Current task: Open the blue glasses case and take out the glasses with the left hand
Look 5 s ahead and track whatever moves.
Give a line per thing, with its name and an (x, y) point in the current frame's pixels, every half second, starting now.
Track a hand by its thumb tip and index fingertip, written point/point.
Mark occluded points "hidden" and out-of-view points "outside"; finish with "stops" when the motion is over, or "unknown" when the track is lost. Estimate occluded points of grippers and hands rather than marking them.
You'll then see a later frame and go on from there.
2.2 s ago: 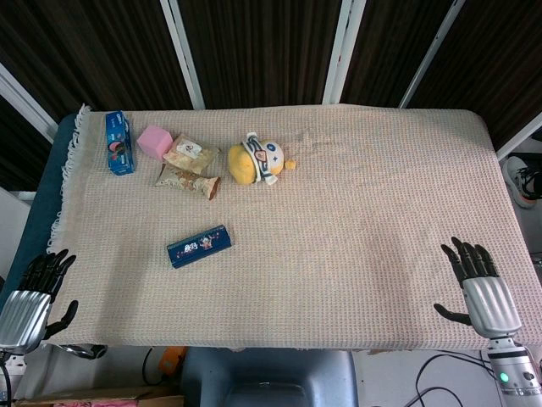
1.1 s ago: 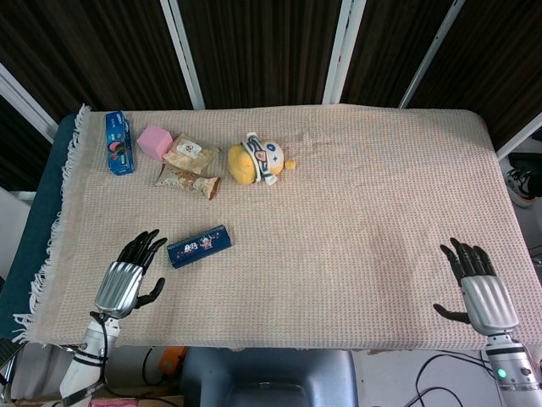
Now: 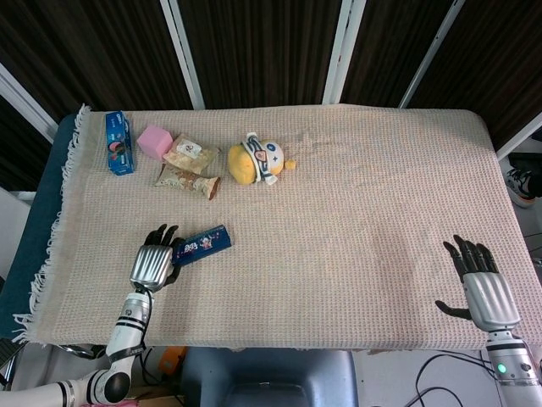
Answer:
left hand: (180, 264)/(184, 241) (179, 263)/(182, 241) (178, 263)/(181, 241) (175, 262)/(179, 240) (175, 260)/(179, 239) (174, 252)/(176, 236) (167, 236)/(169, 219) (159, 220)/(156, 189) (175, 246)/(183, 217) (180, 261)/(193, 240) (178, 269)/(190, 252)

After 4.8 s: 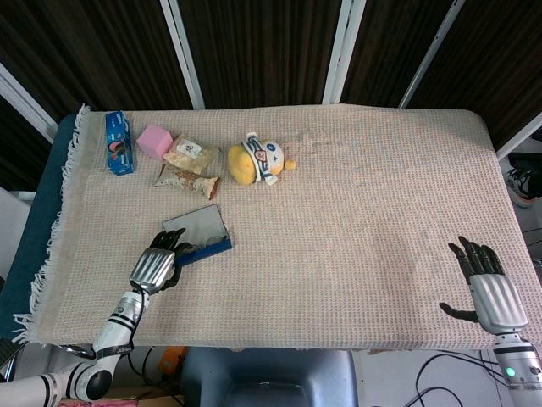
blue glasses case: (197, 236) (191, 246) (188, 270) (190, 278) (195, 288) (206, 295) (216, 298) (223, 296) stops
thin-framed glasses: (202, 247) (200, 254) (201, 275) (203, 278) (209, 284) (217, 287) (223, 285) (226, 280) stops
left hand: (180, 265)/(192, 247) (176, 276)/(187, 260) (180, 301)/(192, 288) (189, 313)/(201, 299) (203, 321)/(215, 308) (220, 318)/(232, 305) (233, 304)/(246, 290) (235, 290)/(247, 274) (229, 281)/(243, 251) (213, 277)/(224, 258) (214, 276)/(224, 261)
right hand: (440, 304)/(449, 243) (439, 304)/(447, 244) (440, 307)/(448, 246) (443, 308)/(453, 246) (446, 310)/(458, 247) (454, 309)/(471, 246) (471, 305)/(498, 241) (478, 304)/(509, 240) (478, 304)/(509, 240) (472, 305)/(499, 241) (470, 305)/(496, 242)

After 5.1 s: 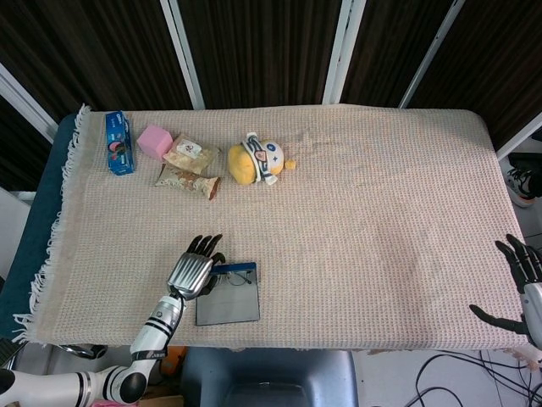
blue glasses case: (227, 294) (227, 294) (227, 295) (225, 294) (223, 286) (219, 276) (215, 270) (212, 266) (206, 254) (196, 236) (192, 231)
thin-framed glasses: (226, 278) (226, 278) (226, 279) (225, 279) (227, 272) (226, 264) (221, 259) (216, 267) (228, 292) stops
left hand: (215, 276)/(224, 261) (217, 276)/(224, 263) (216, 276)/(223, 264) (216, 274)/(222, 263) (219, 266)/(224, 255) (217, 258)/(222, 247) (211, 251)/(216, 241) (205, 247)/(208, 237) (199, 235)/(202, 226) (189, 221)/(191, 206) (174, 236)/(175, 208)

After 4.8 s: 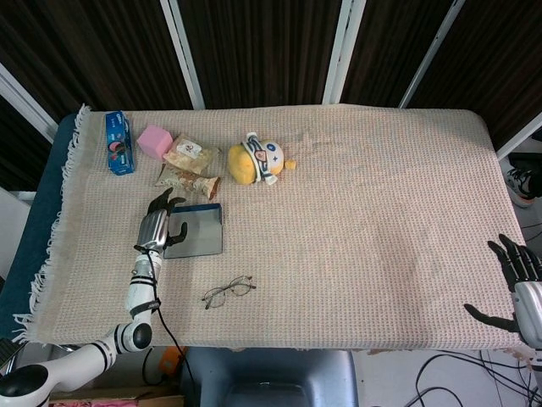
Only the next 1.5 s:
left hand: (185, 223)/(185, 200) (157, 256)/(158, 220) (122, 289)/(122, 244) (93, 308)/(92, 263)
right hand: (464, 305)/(489, 242) (462, 307)/(485, 243) (455, 308)/(474, 246) (446, 309)/(460, 248)

